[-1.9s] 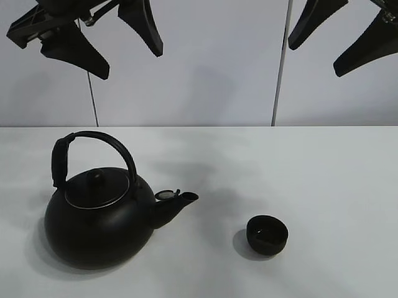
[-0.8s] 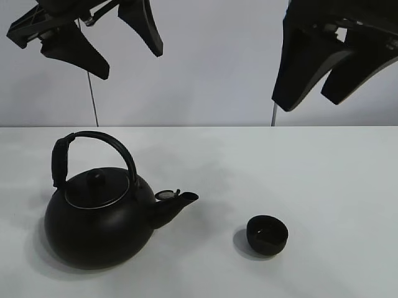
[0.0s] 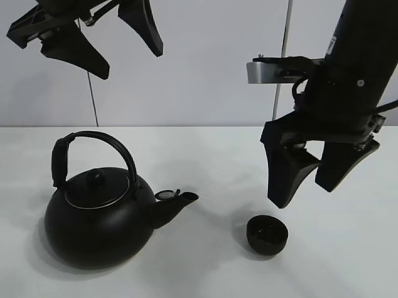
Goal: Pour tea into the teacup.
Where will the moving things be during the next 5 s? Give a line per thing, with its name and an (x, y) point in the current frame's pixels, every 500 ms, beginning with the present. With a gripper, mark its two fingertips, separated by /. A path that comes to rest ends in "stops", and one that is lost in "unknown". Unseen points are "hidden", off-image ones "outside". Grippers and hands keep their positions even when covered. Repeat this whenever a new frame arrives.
small black teacup: (267, 235) (267, 235) (267, 235) (267, 235) (267, 235) (267, 235) (267, 235) (267, 235) (268, 235) (262, 216) (262, 205)
right gripper: (279, 206)/(326, 189) (264, 232)/(314, 217) (252, 242)/(302, 217) (252, 252)/(301, 227) (251, 261)/(300, 238) (250, 261)/(297, 241) (248, 254)/(293, 238) (246, 248)/(289, 235) (248, 245)/(285, 235) (241, 226)/(275, 217) (244, 218)/(274, 202)

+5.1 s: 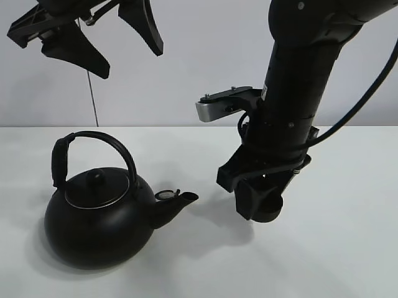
small black teacup: (263, 204) (245, 208) (241, 211) (238, 214) (239, 215) (236, 217) (225, 225) (215, 233) (212, 234) stops
right gripper: (245, 217)/(274, 199) (229, 224)/(256, 201) (226, 227)/(253, 203) (223, 230)/(249, 206) (226, 231)/(251, 206) (222, 232)/(247, 208) (211, 241)/(237, 217) (201, 249)/(227, 225) (198, 250)/(225, 225) (205, 239)/(234, 216) (229, 201)/(261, 192)

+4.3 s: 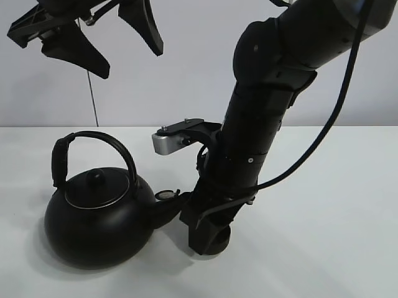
left gripper: (106, 76)/(160, 54) (106, 76)/(160, 54) (106, 76)/(160, 54) (106, 76)/(160, 54) (106, 76)/(160, 54) (108, 74)/(161, 51) (113, 62)/(164, 38) (111, 51)/(160, 30) (88, 41)/(127, 28) (73, 51)/(66, 42) (64, 116)/(57, 110)
right gripper: (197, 252)/(224, 225) (220, 214)/(251, 200) (243, 177)/(279, 176) (266, 139)/(306, 152) (283, 117)/(324, 133) (295, 103)/(335, 122) stops

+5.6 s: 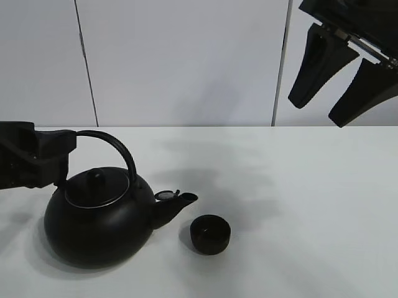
black teapot: (106, 208) (105, 208) (106, 208) (108, 207) (119, 204) (130, 192) (127, 186) (124, 184) (123, 184) (128, 180) (128, 179)
left gripper: (74, 142)/(41, 133) (81, 170)/(49, 158) (82, 163)/(56, 154) (82, 157)/(63, 150) (94, 149)/(79, 143) (108, 136)/(94, 130) (109, 129)/(95, 124) (107, 127)/(94, 122) (106, 127)/(93, 122) (112, 123)/(99, 118) (114, 122)/(101, 116)

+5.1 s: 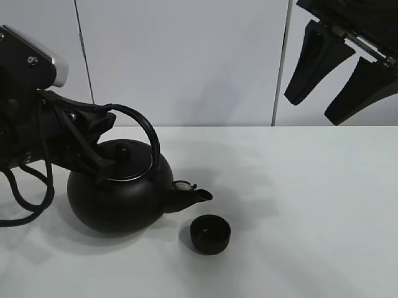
black teapot: (127, 179) (124, 179) (122, 177) (123, 176) (121, 178) (133, 176) (137, 181) (127, 196) (115, 212) (110, 221) (111, 223)
left gripper: (114, 122)/(101, 116) (114, 122)/(101, 116) (116, 120)/(103, 113) (119, 120)/(107, 112) (119, 121)/(107, 113) (120, 120)/(107, 113) (109, 128)/(95, 122) (97, 142)/(82, 136) (87, 154)/(72, 148) (86, 160)/(68, 153) (91, 161)/(70, 151)

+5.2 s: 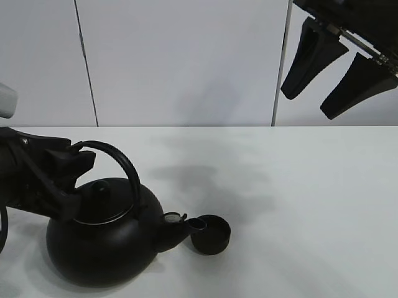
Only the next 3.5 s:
left gripper: (93, 161)/(71, 150) (87, 167)/(53, 152) (72, 134)/(44, 122) (62, 48)/(50, 41) (103, 30)/(88, 36) (79, 89)/(130, 75) (85, 101)/(141, 86) (85, 101)/(141, 86)

